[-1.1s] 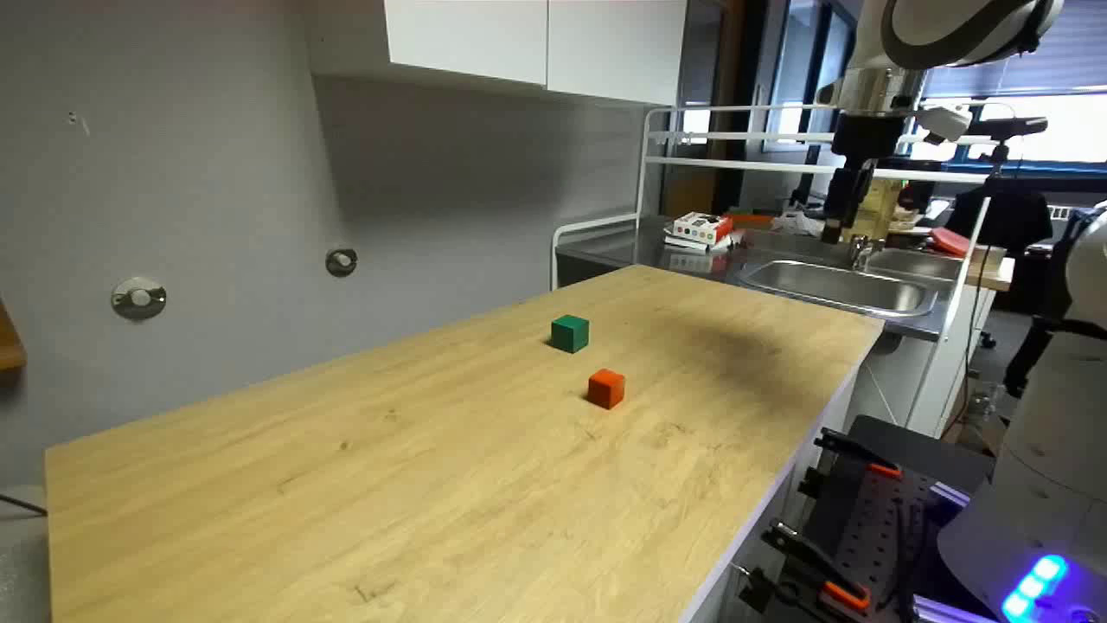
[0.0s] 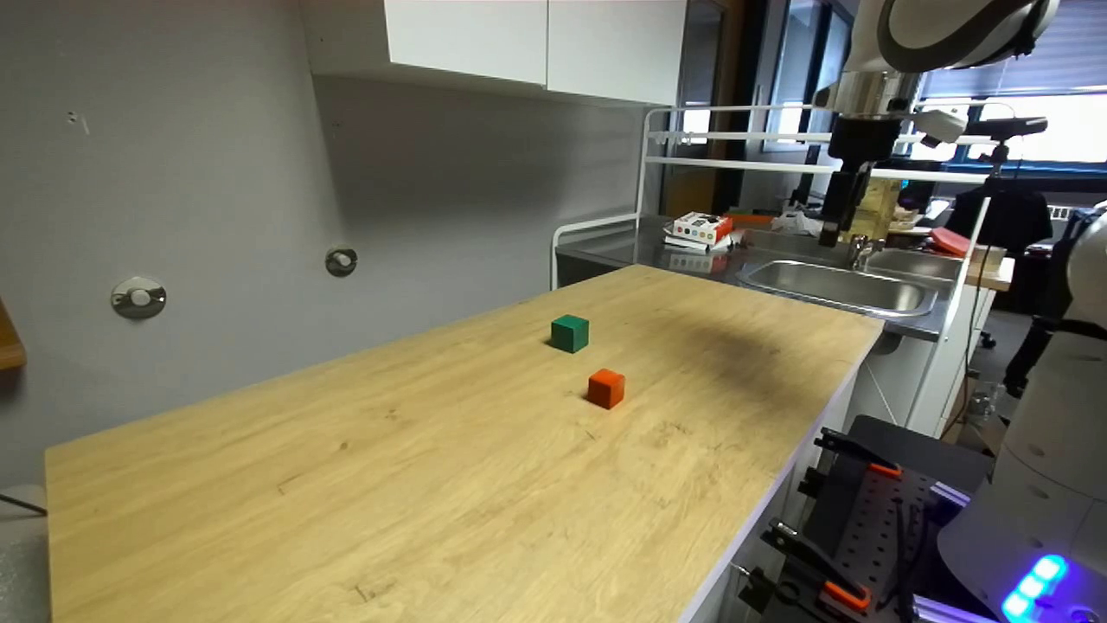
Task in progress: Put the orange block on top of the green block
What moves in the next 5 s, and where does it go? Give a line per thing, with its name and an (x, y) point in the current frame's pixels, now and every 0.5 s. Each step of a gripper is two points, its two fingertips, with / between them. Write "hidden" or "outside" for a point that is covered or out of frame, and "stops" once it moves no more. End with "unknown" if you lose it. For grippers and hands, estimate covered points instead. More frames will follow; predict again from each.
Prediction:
orange block: (605, 388) (605, 388) (605, 388) (605, 388) (607, 387) (609, 386) (598, 367) (572, 325) (559, 294) (563, 301) (562, 308)
gripper: (841, 230)/(827, 245) (796, 241)/(785, 261) (724, 269)/(720, 297) (653, 297)/(645, 328) (616, 332)/(592, 355) (626, 372)/(598, 393) (611, 378)/(596, 389) (574, 319)/(560, 330) (562, 290)/(548, 300) (571, 302)/(557, 311) (568, 307)/(553, 316)

